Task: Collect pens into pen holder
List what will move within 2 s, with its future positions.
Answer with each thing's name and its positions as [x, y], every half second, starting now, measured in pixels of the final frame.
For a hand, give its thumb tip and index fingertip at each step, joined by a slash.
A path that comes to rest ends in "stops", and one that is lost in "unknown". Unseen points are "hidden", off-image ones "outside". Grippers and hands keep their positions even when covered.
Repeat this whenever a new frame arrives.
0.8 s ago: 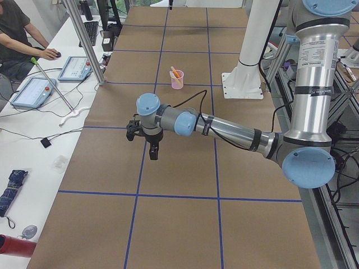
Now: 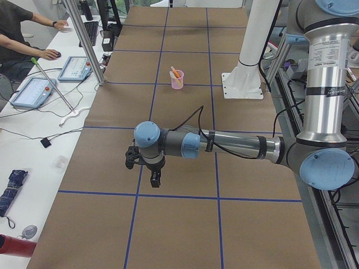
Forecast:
human hand on the right: [64, 27]/[68, 25] [74, 25]/[79, 23] [85, 23]/[90, 22] [89, 22]/[95, 21] [89, 22]/[94, 21]

